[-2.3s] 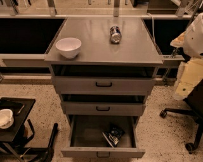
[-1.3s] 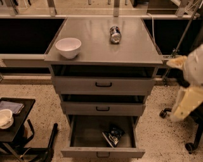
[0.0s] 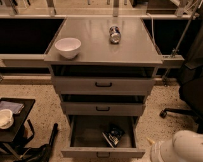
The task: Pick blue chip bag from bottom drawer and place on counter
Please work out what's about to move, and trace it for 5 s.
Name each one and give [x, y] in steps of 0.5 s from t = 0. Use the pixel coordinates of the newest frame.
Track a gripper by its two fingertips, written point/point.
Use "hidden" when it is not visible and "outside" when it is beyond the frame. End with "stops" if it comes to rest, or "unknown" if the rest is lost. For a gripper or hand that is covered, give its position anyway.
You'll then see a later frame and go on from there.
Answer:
robot gripper with yellow fingers: [147, 138]/[143, 161] [147, 137]/[142, 161] [145, 132]/[138, 161] [139, 124]/[131, 158] [129, 107]/[118, 146] [128, 107]/[117, 146] [122, 109]/[110, 147] [115, 113]/[99, 148] [110, 118]/[92, 151] [113, 119]/[96, 150] [116, 117]/[98, 148]

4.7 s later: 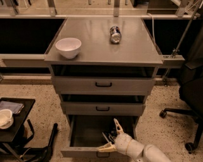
robot gripper with yellow fingers: [115, 119]/[97, 150] [117, 117]/[99, 147] [120, 114]/[101, 144] [123, 113]/[103, 141] [125, 112]/[107, 139] [127, 112]/[111, 138] [128, 112]/[113, 137] [127, 115]/[112, 139] [126, 120]/[112, 142] [126, 123]/[112, 144] [125, 124]/[111, 145]

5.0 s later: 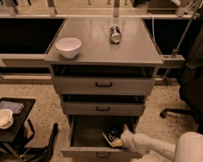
blue chip bag: [114, 135] [114, 135] [113, 135] [113, 135] [113, 134] [113, 134] [113, 134] [115, 132] [118, 127] [120, 124] [122, 124]
robot gripper with yellow fingers: [125, 124]/[111, 145] [123, 124]/[109, 144] [122, 125]/[108, 144] [121, 126]/[107, 144] [121, 126]/[107, 144] [119, 128]/[108, 141] [118, 129]/[109, 139] [119, 127]/[112, 136] [122, 122]/[116, 130] [124, 120]/[120, 126] [125, 122]/[122, 127]

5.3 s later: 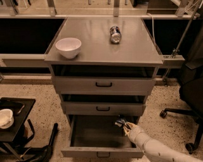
blue chip bag: [123, 124] [127, 122] [126, 119] [122, 107] [121, 99] [127, 87] [129, 57] [125, 21] [116, 10] [110, 15] [114, 23]
robot gripper with yellow fingers: [127, 123]/[124, 127] [129, 124]/[126, 128] [127, 122]/[124, 126] [122, 112]/[119, 117] [122, 104]/[119, 110] [127, 91]/[124, 97] [133, 57]/[130, 64] [133, 17]/[129, 26] [124, 7]/[120, 15] [118, 13]/[114, 19] [119, 22]/[116, 28]

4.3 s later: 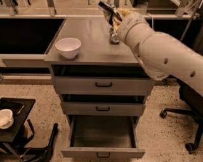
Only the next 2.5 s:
blue chip bag: [109, 12] [112, 21] [116, 29] [118, 35] [117, 36] [116, 43]
robot gripper with yellow fingers: [117, 10]/[113, 16] [119, 19]/[115, 25] [121, 28]/[117, 33] [122, 34]/[119, 39] [121, 34]/[118, 40] [131, 26]/[113, 50]

